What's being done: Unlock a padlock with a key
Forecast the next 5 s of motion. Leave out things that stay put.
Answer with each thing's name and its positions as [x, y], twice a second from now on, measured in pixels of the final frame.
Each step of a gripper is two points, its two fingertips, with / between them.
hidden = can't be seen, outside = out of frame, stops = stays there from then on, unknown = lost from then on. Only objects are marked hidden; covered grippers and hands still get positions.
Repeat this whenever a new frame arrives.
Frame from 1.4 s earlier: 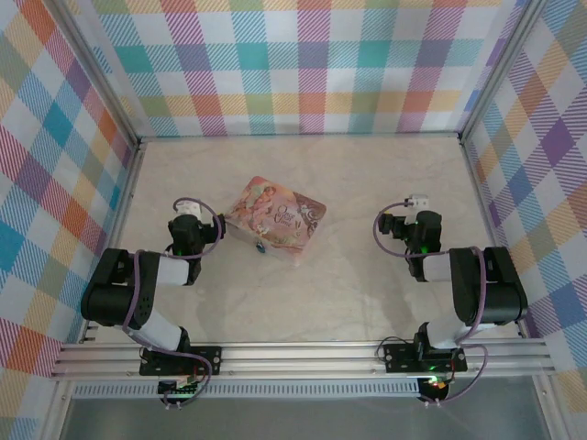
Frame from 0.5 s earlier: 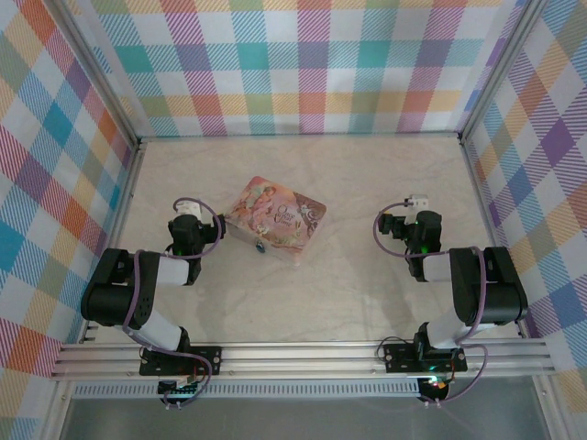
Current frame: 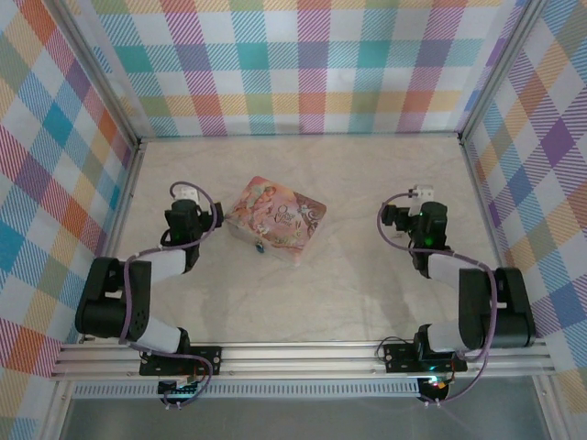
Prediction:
pink illustrated tin box: [275, 221] [278, 221] [281, 221] [284, 221] [302, 228] [304, 221] stops
small blue padlock: [260, 247] [263, 247] [266, 247] [269, 247] [298, 258] [298, 250] stops
robot's left gripper: [179, 206]/[211, 203] [168, 184]/[199, 172] [210, 200]/[233, 188] [236, 209]/[257, 200] [255, 224]/[276, 219] [258, 222]/[279, 217] [256, 219]/[279, 213] [242, 227]/[268, 221] [259, 236]/[286, 233] [263, 239]/[289, 237] [263, 240]/[289, 237]
robot's right gripper: [392, 202]/[424, 202] [405, 182]/[435, 193] [384, 208]/[406, 221] [356, 229]/[377, 242] [334, 227]/[353, 238] [328, 212]/[346, 221] [327, 208]/[348, 217] [363, 209]/[385, 217] [399, 224]/[411, 235] [401, 229]/[411, 240] [401, 230]/[409, 241]

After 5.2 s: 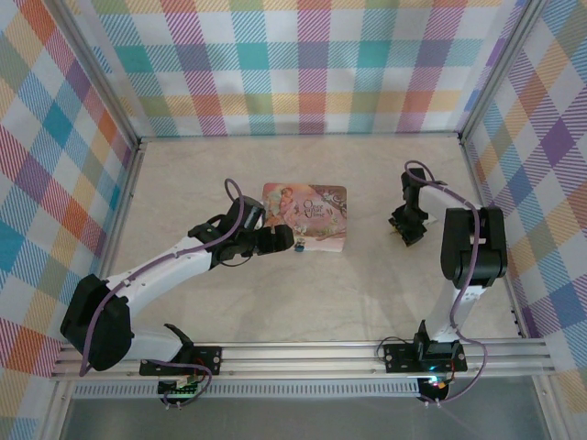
small metal key: [397, 235] [397, 235] [397, 235] [397, 234] [397, 233] [394, 229] [383, 212] [361, 196] [345, 196] [337, 197] [332, 199]
robot's left gripper: [263, 240]/[290, 237] [265, 240]/[291, 238] [265, 240]/[292, 237] [266, 242]/[292, 239] [266, 242]/[292, 240] [267, 243]/[292, 240] [269, 236]/[294, 233] [293, 212]/[309, 210] [312, 205]/[324, 198] [321, 206]/[331, 197] [324, 202]/[332, 191]
robot's right gripper: [400, 229]/[408, 239] [402, 220]/[410, 232] [400, 223]/[408, 233] [401, 225]/[406, 232] [401, 225]/[405, 232] [400, 227]/[400, 228] [393, 208]/[394, 209] [369, 190]/[369, 191] [351, 192]/[352, 193] [344, 193]/[344, 194] [340, 194]/[340, 194]

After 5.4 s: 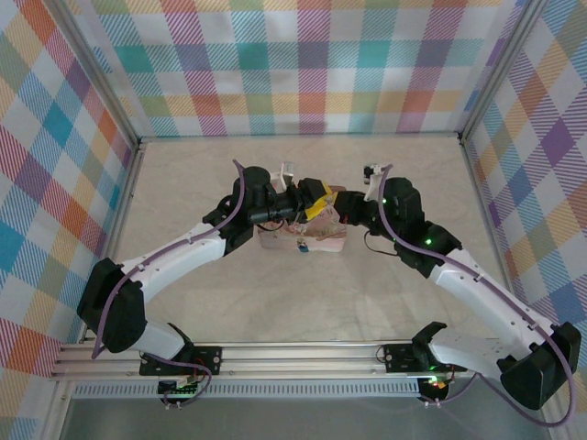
small metal key: [328, 201] [328, 205] [328, 210] [328, 214] [331, 221] [318, 214] [310, 211] [308, 211] [307, 211] [309, 211] [313, 207]
robot's left gripper: [326, 200]/[332, 190] [327, 198]/[330, 192] [328, 194]/[329, 193] [322, 197]/[322, 197] [300, 201]/[300, 201] [291, 200]/[291, 200] [302, 205]/[302, 205] [310, 201]/[310, 201] [311, 201]/[312, 201] [311, 201]/[312, 201] [303, 199]/[316, 199]
robot's right gripper: [337, 193]/[337, 193] [336, 193]/[336, 193] [336, 196]/[337, 196] [335, 203]/[353, 204] [340, 209]/[362, 210] [326, 209]/[347, 212] [317, 205]/[326, 205] [316, 206]/[318, 203] [314, 208]/[315, 207] [314, 208]/[314, 208] [321, 205]/[321, 205]

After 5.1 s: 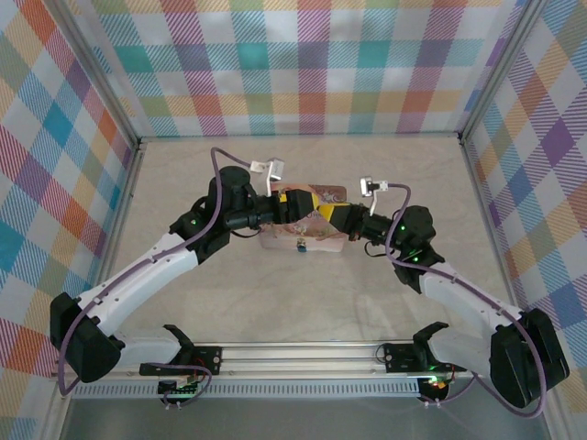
small metal key: [314, 206] [316, 203] [316, 201] [316, 199] [316, 199] [316, 202] [315, 203] [317, 202] [321, 201] [304, 218] [295, 247]
robot's left gripper: [301, 198]/[316, 198] [306, 188]/[316, 187] [312, 184]/[316, 183] [315, 186]/[317, 185] [316, 191]/[316, 191] [317, 192]/[317, 192] [317, 192]/[317, 192] [317, 192]/[317, 192] [315, 193]/[321, 193] [278, 210]/[299, 209] [267, 242]/[292, 240]
robot's right gripper: [323, 204]/[323, 204] [325, 203]/[325, 203] [324, 199]/[324, 199] [324, 198]/[324, 198] [322, 200]/[322, 200] [324, 202]/[325, 201] [322, 203]/[322, 202] [321, 203]/[322, 203] [323, 205]/[323, 204] [341, 210]/[341, 210] [355, 220]/[355, 220]

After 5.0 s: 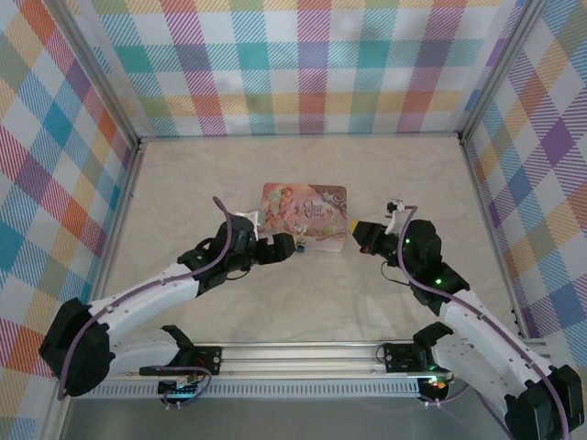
pink illustrated tin box: [304, 217] [304, 215] [303, 211] [303, 211] [304, 211] [307, 210] [310, 209] [314, 209] stops
small blue padlock: [300, 247] [297, 244] [296, 241] [296, 240] [297, 240] [302, 241] [308, 241] [313, 241] [316, 240] stops
robot's left gripper: [267, 242]/[292, 240] [271, 235]/[296, 231] [265, 222]/[291, 217] [270, 236]/[296, 237] [285, 237]/[310, 246] [292, 238]/[315, 250] [306, 239]/[325, 253] [311, 239]/[327, 251] [315, 237]/[331, 248] stops
robot's right gripper: [355, 220]/[355, 220] [355, 205]/[355, 206] [350, 184]/[351, 185] [343, 160]/[344, 160] [340, 160]/[341, 160] [340, 164]/[341, 164] [340, 166]/[341, 166] [341, 170]/[341, 170] [343, 170]/[344, 170] [370, 168]/[370, 168] [365, 197]/[365, 197]

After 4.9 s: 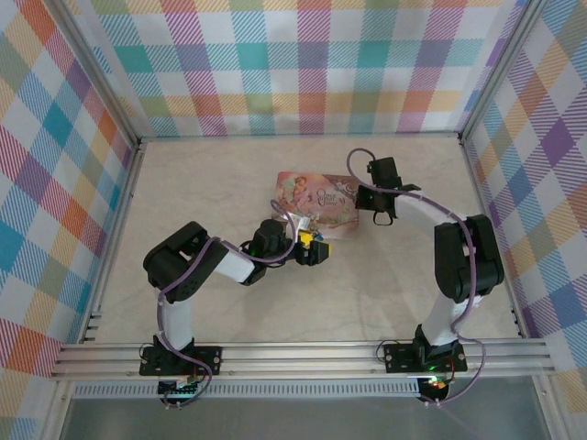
pink illustrated tin box: [316, 204] [315, 205] [311, 206] [309, 206] stops
small blue padlock: [317, 236] [314, 236] [306, 236] [303, 236] [302, 235] [299, 235] [298, 234] stops
robot's left gripper: [316, 234]/[333, 244] [315, 235]/[330, 242] [304, 235]/[318, 241] [305, 234]/[319, 239] [306, 233]/[319, 237] [303, 233]/[312, 236] [304, 233]/[316, 236] [302, 234]/[310, 236] [296, 233]/[303, 234] [298, 233]/[303, 234] [301, 234]/[303, 234]
robot's right gripper: [366, 196]/[367, 196] [363, 199]/[364, 199] [361, 200]/[361, 200] [357, 201]/[357, 201] [357, 201]/[357, 201] [357, 201]/[357, 201] [354, 202]/[354, 202] [351, 205]/[352, 205] stops

